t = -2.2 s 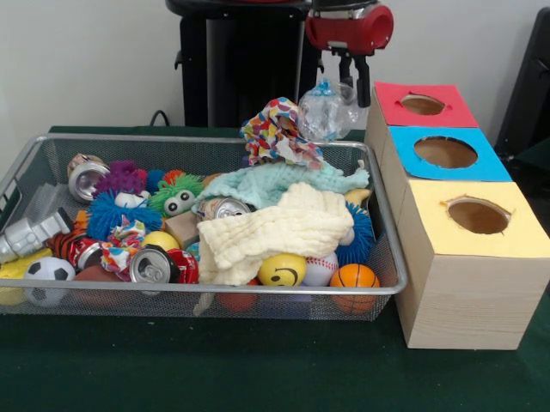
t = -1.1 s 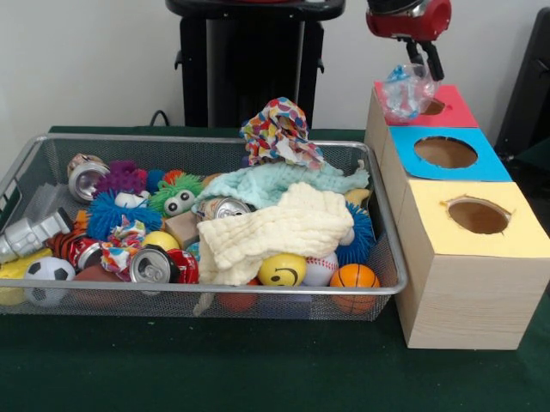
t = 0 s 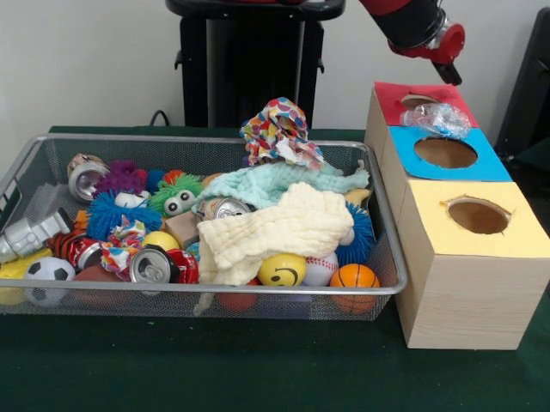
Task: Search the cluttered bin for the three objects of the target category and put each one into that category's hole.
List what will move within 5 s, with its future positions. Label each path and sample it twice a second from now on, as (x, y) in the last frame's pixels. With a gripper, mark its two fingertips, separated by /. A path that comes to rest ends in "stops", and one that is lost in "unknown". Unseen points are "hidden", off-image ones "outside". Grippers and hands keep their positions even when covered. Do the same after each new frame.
gripper: (450, 82)/(450, 82) (455, 80)/(455, 80) (454, 88)/(454, 88) (449, 88)/(449, 88) (438, 89)/(438, 89) (418, 93)/(418, 93) (409, 99)/(409, 99) (415, 103)/(415, 103) (429, 103)/(429, 103) (427, 101)/(427, 101) (425, 100)/(425, 100)

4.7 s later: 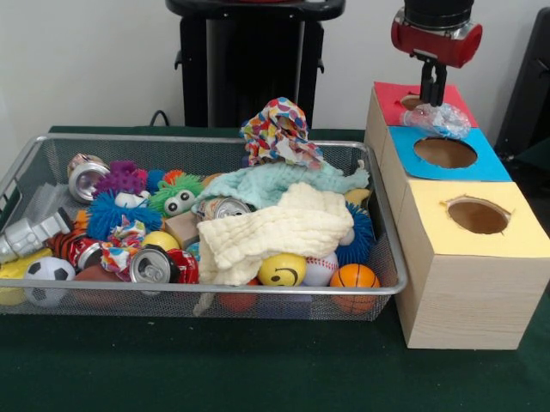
gripper: (426, 101)/(426, 101) (427, 98)/(427, 98) (432, 87)/(432, 87) (434, 79)/(434, 79) (427, 101)/(427, 101) (415, 124)/(415, 124) (422, 120)/(422, 120) (428, 108)/(428, 108) (430, 113)/(430, 113) (428, 122)/(428, 122) (424, 127)/(424, 127)

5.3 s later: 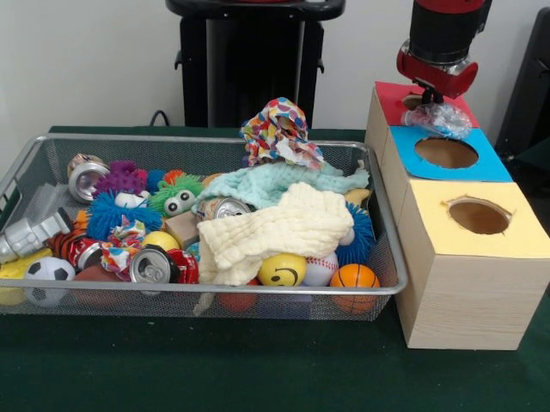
crushed clear plastic bottle: (440, 120) (440, 120) (440, 120) (440, 120) (440, 120) (439, 123) (441, 135) stops
gripper: (424, 123)/(424, 123) (425, 117)/(425, 117) (426, 110)/(426, 110) (426, 110)/(426, 110) (426, 109)/(426, 109) (429, 107)/(429, 107) (449, 102)/(449, 102) (461, 102)/(461, 102) (459, 106)/(459, 106) (451, 108)/(451, 108) (441, 112)/(441, 112)

